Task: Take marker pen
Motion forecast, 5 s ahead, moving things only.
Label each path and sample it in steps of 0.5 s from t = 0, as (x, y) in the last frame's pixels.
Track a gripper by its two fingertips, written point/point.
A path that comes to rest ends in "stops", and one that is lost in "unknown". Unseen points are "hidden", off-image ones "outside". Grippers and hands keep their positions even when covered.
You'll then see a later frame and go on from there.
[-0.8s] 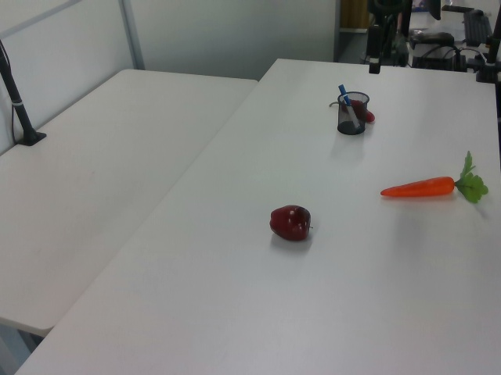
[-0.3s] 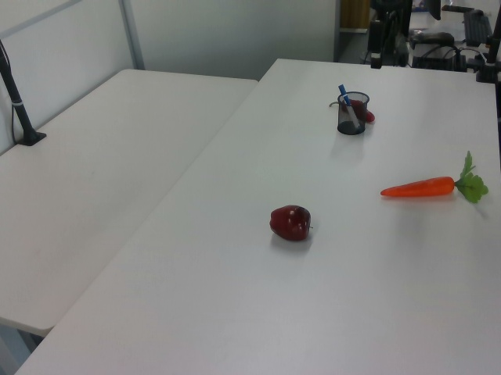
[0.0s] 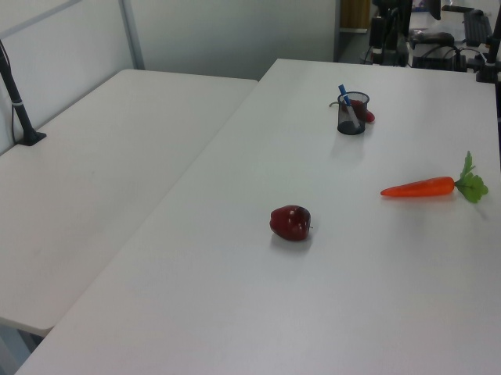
blue and white marker pen: (350, 106) (350, 106) (350, 106) (350, 106) (350, 106) (350, 106) (350, 105) (350, 94) (351, 72) (345, 73) (335, 120)
gripper: (390, 50)/(377, 63) (377, 46)/(360, 57) (371, 52)/(353, 64) (359, 69)/(342, 80) (347, 85)/(337, 93) (344, 91)/(338, 95) (342, 92)/(339, 94) (341, 81)/(337, 83) (345, 48)/(342, 50) (336, 54)/(332, 56) (315, 107)/(312, 110)

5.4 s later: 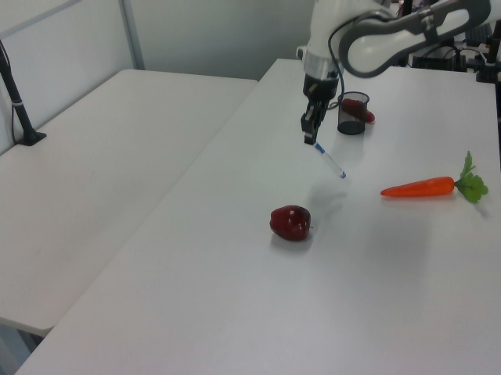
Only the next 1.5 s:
blue and white marker pen: (326, 157) (333, 179) (331, 186) (331, 186)
gripper: (311, 140)/(309, 143) (315, 163)/(313, 167) (317, 150)/(306, 166) (345, 102)/(334, 119)

